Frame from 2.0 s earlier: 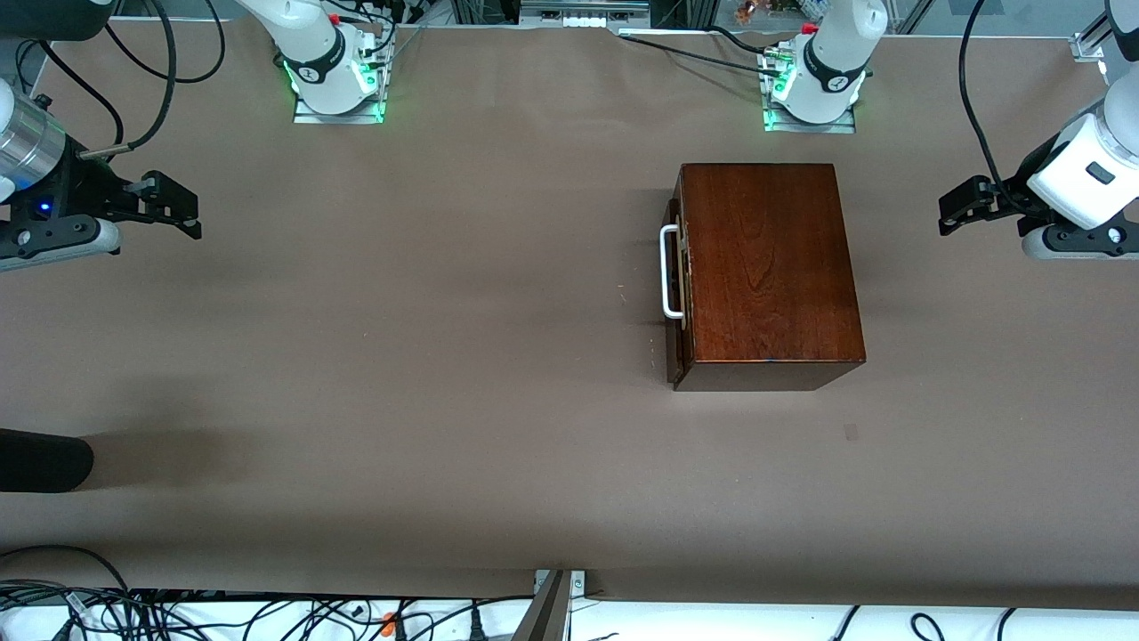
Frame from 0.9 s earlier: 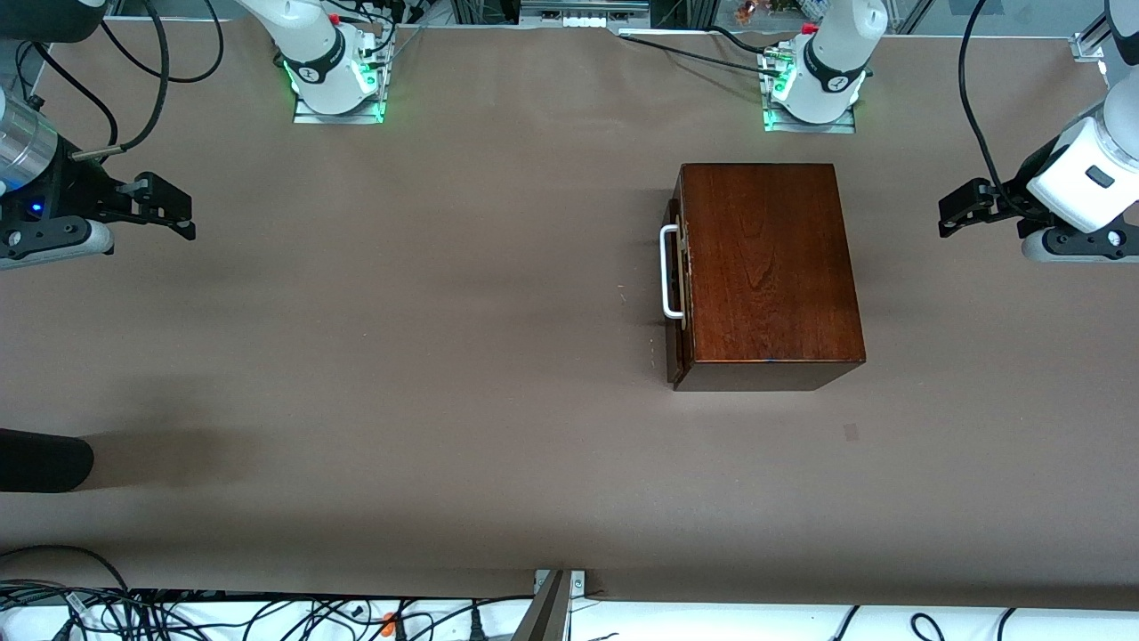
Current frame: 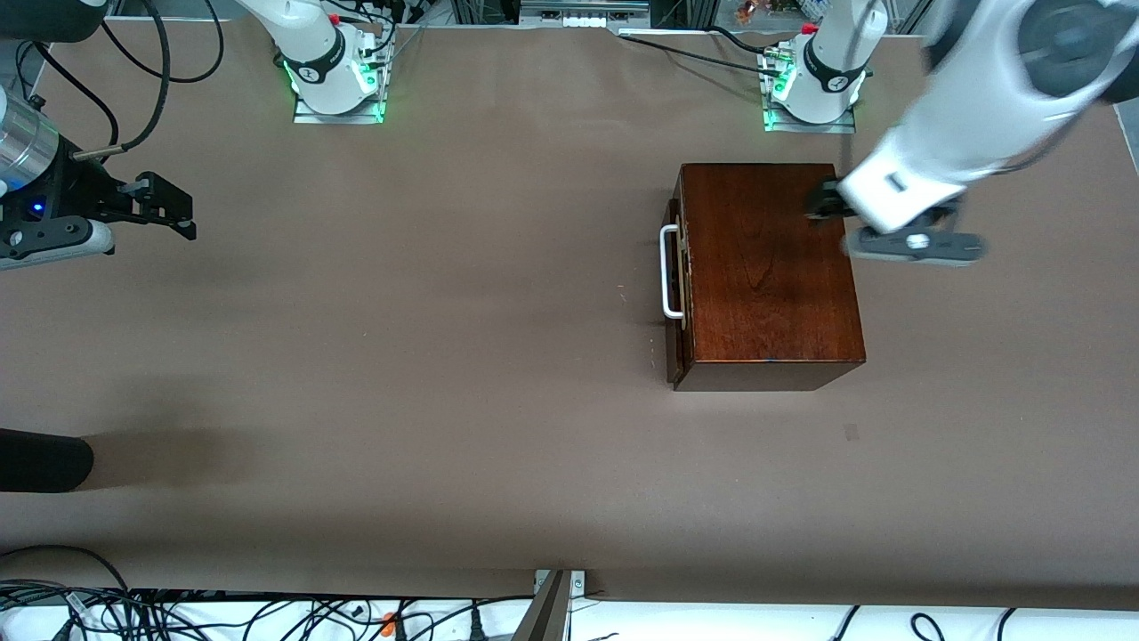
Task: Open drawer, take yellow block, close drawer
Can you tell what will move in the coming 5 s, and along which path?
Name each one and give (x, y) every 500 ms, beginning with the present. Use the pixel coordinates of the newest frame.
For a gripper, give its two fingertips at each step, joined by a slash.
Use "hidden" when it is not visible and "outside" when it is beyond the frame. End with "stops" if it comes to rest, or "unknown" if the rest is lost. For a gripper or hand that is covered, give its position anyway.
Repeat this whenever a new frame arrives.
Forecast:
wooden drawer with white handle: (755, 274) (755, 274) (755, 274) (755, 274) (755, 274) (755, 274) (754, 274) (746, 274) (726, 274) (702, 274) (688, 274)
yellow block: hidden hidden hidden hidden hidden hidden hidden hidden (678, 249) (657, 249) (643, 249)
robot's left gripper: (811, 222)/(880, 227) (691, 238)/(753, 237) (640, 247)/(695, 245) (624, 252)/(676, 248) (619, 257)/(670, 254) (620, 256)/(669, 254) (615, 259)/(663, 258) (611, 261)/(659, 261) (589, 260)/(638, 261) (562, 258)/(611, 260) (547, 255)/(597, 258)

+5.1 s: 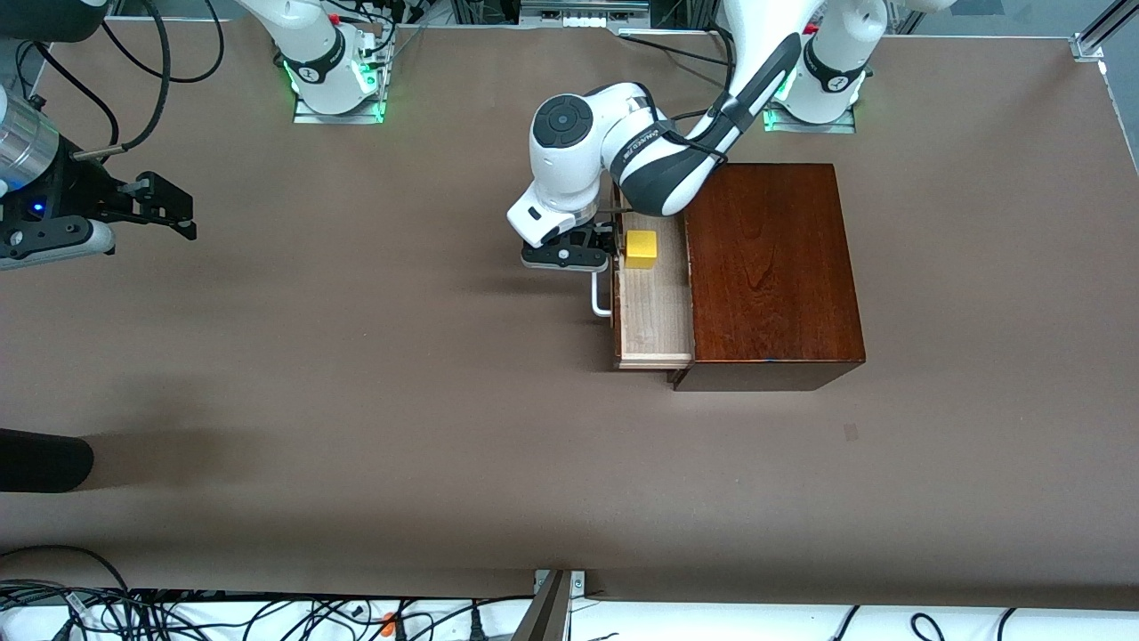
robot's left gripper: (545, 255)/(595, 258) (542, 253)/(591, 257) (542, 251)/(592, 255) (535, 233)/(586, 238) (596, 230)/(657, 231) (747, 237)/(822, 243) (872, 238)/(950, 247) (942, 226)/(1016, 234) stops
robot's right gripper: (116, 247)/(190, 234) (115, 247)/(189, 234) (114, 247)/(188, 234) (114, 247)/(188, 234) (114, 247)/(189, 235) (216, 259)/(283, 237) (414, 239)/(465, 199) (575, 230)/(599, 186) (617, 263)/(624, 218) (641, 274)/(644, 231) (642, 271)/(644, 229)

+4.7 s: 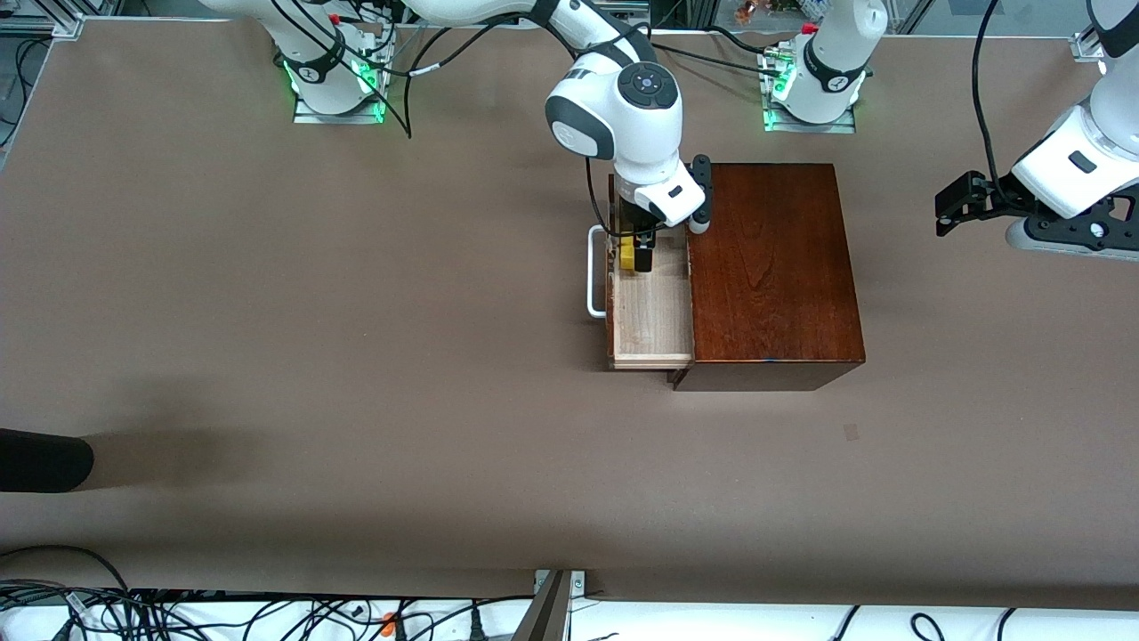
yellow block: (635, 249) (635, 249) (637, 248) (629, 250) (547, 270) (347, 325) (254, 354) (278, 353) (307, 345) (320, 339) (322, 338)
robot's left gripper: (941, 230)/(1015, 238) (941, 229)/(1015, 238) (940, 229)/(1015, 238) (940, 229)/(1014, 238) (926, 227)/(1000, 238) (836, 214)/(906, 236) (717, 227)/(775, 262) (597, 247)/(637, 289) (590, 251)/(598, 301) (577, 243)/(572, 292) (588, 247)/(582, 296)
robot's right gripper: (644, 270)/(646, 227) (637, 271)/(638, 230) (632, 265)/(633, 240) (639, 258)/(642, 232) (535, 285)/(551, 253) (303, 336)/(338, 306) (231, 356)/(266, 338) (256, 354)/(287, 346) (291, 343)/(319, 340) (308, 339)/(334, 337) (277, 348)/(326, 344)

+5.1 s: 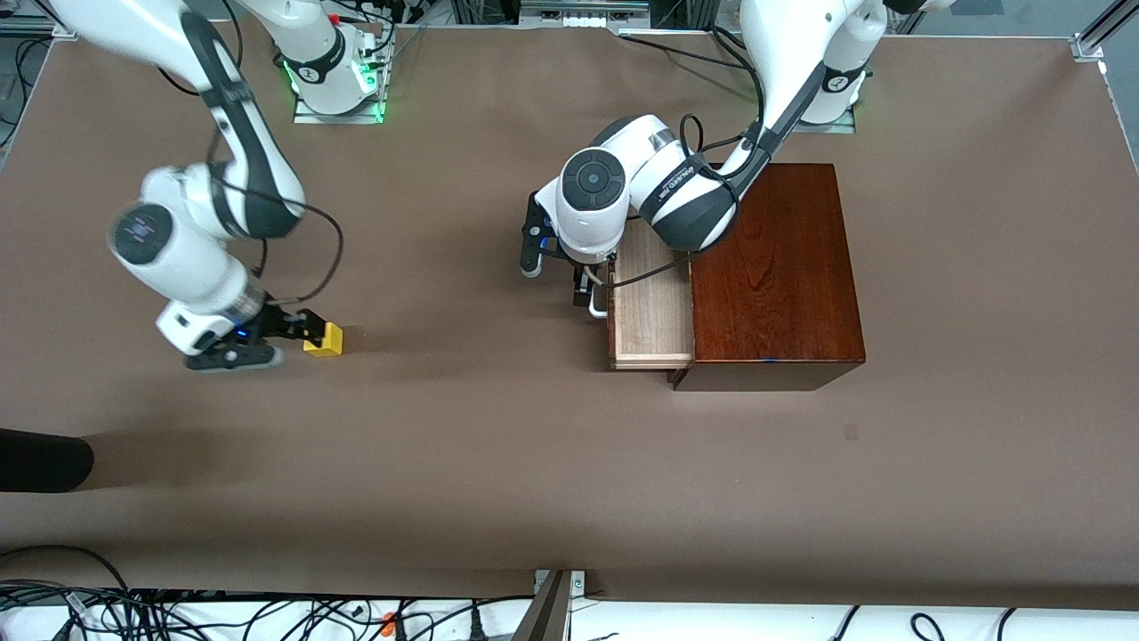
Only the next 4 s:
wooden drawer with white handle: (682, 274) (699, 274) (716, 274) (733, 274) (750, 274) stops
robot's left gripper: (589, 247)/(583, 295) (606, 248)/(601, 297) (637, 246)/(634, 296) (650, 245)/(648, 296) (661, 247)/(660, 298) (687, 208)/(709, 262) (846, 219)/(904, 267) (951, 216)/(1029, 223) (964, 218)/(1039, 216)
robot's right gripper: (264, 346)/(315, 342) (185, 281)/(249, 277) (135, 222)/(207, 218) (133, 222)/(205, 218) (138, 225)/(210, 220) stops

